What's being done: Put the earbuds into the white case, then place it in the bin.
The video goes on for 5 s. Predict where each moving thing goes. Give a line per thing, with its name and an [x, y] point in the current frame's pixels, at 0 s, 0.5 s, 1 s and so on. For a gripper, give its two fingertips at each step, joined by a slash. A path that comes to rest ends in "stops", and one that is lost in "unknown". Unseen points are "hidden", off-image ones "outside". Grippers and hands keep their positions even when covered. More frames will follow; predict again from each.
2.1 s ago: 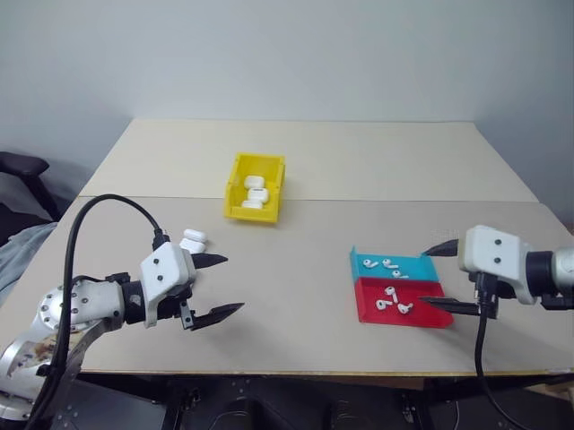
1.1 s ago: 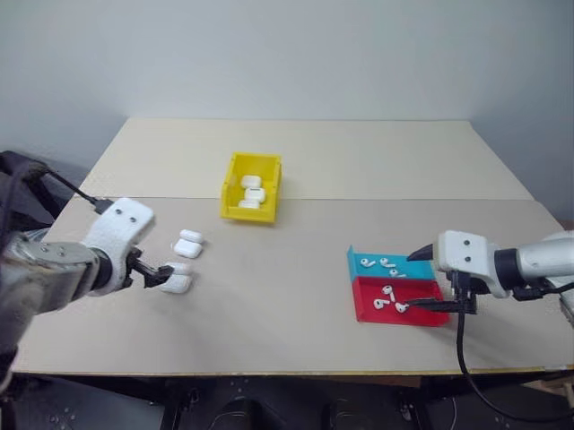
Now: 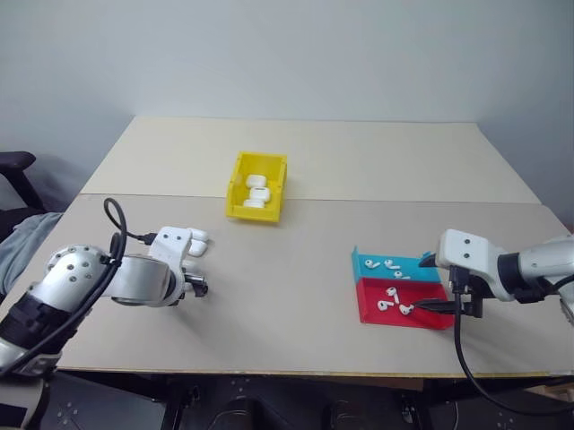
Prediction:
white earbud case: [178, 277] [178, 277] [185, 275] [216, 255] [264, 253] [283, 269] [280, 281] [278, 285] stops
left gripper: [170, 277]/[206, 288] [170, 274]/[209, 285] [172, 273]/[207, 283] [198, 253]/[231, 267] [252, 245]/[279, 270] [274, 258]/[298, 288] [271, 269]/[297, 301] [270, 274]/[296, 306] stops
right gripper: [418, 265]/[412, 305] [420, 269]/[412, 308] [421, 270]/[411, 308] [419, 254]/[410, 293] [402, 257]/[404, 300] [383, 272]/[391, 310] [375, 281]/[381, 308] [376, 290]/[381, 309] [376, 297]/[380, 309] stops

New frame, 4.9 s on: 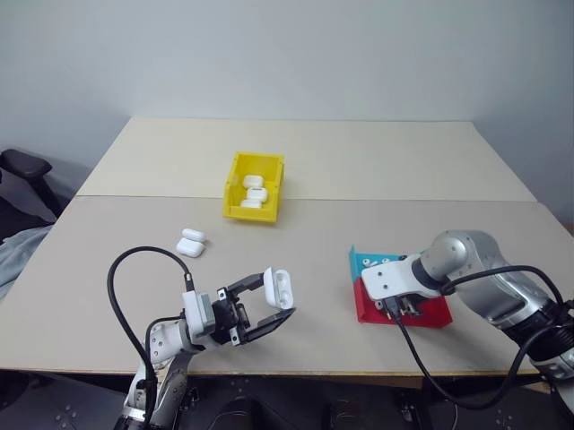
white earbud case: [279, 288] [281, 281] [287, 265] [319, 236] [326, 237] [327, 241] [327, 247] [319, 261] [310, 271] [304, 280] [301, 283]
white earbud: [383, 305] [379, 300] [370, 267] [375, 191] [339, 208] [333, 222] [334, 237] [325, 248] [315, 260] [308, 269] [306, 272]
left gripper: [272, 277]/[296, 308] [274, 270]/[299, 302] [279, 252]/[308, 288] [310, 225]/[338, 262] [317, 228]/[345, 266] [318, 231]/[347, 271] [320, 236]/[345, 278] [313, 245]/[335, 287] [305, 256]/[324, 296] [299, 265]/[315, 304] [297, 267]/[312, 306]
right gripper: [378, 299]/[380, 309] [376, 294]/[377, 305] [370, 261]/[370, 273] [369, 184]/[365, 201] [330, 198]/[330, 218] [326, 212]/[326, 232] [329, 223]/[331, 255] [378, 221]/[379, 242] [372, 238]/[376, 255] [362, 251]/[368, 265] [361, 255]/[366, 267]

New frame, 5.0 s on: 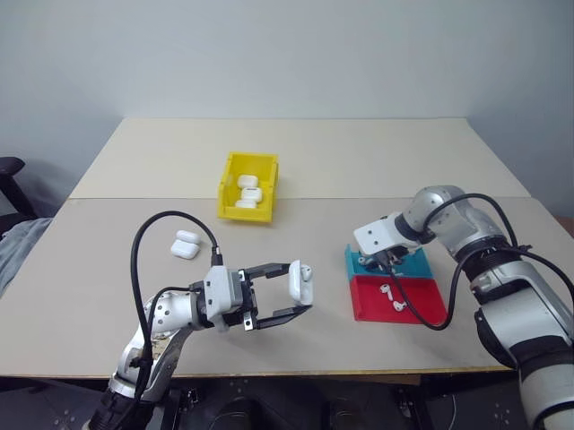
white earbud case: [301, 283] [301, 283] [299, 283] [299, 283] [309, 265] [328, 245] [342, 238] [350, 236] [349, 238] [351, 241] [364, 254]
white earbud: [306, 272] [305, 273] [305, 273] [304, 272] [314, 253] [334, 233] [347, 228] [354, 225] [354, 225] [355, 229] [370, 243]
white earbud: [366, 262] [366, 262] [366, 262] [366, 262] [368, 228] [379, 202] [372, 217] [363, 231] [357, 240] [359, 248] [371, 262]
left gripper: [297, 267]/[312, 306] [296, 268]/[311, 306] [296, 268]/[311, 306] [295, 268]/[310, 305] [304, 249]/[322, 288] [321, 231]/[345, 272] [334, 227]/[359, 267] [342, 226]/[368, 266] [340, 228]/[367, 267] [342, 229]/[367, 269] [357, 238]/[377, 278]
right gripper: [361, 255]/[366, 267] [361, 257]/[364, 266] [361, 257]/[364, 266] [361, 257]/[363, 265] [365, 222]/[365, 233] [377, 196]/[373, 211] [372, 209]/[367, 225] [363, 223]/[357, 238] [358, 231]/[351, 247] [355, 232]/[350, 250] [349, 224]/[348, 232]

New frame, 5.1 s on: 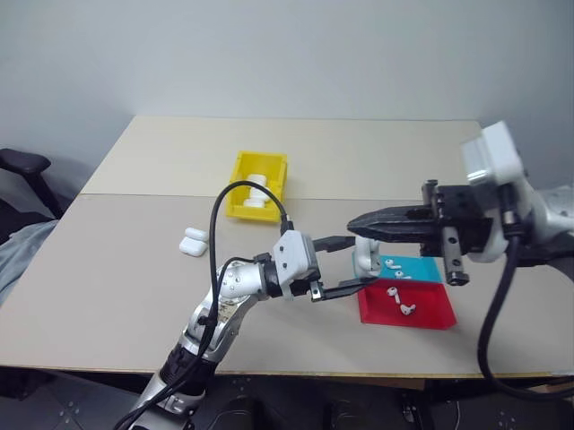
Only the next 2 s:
white earbud case: [367, 256] [361, 255] [338, 216] [288, 140] [260, 188]
left gripper: [361, 240]/[378, 279] [352, 238]/[370, 275] [329, 202]/[349, 234] [273, 136]/[300, 152] [246, 183]/[265, 193]
right gripper: [348, 223]/[347, 228] [343, 239]/[343, 244] [360, 221]/[359, 225] [377, 190]/[377, 194] [377, 207]/[377, 211]

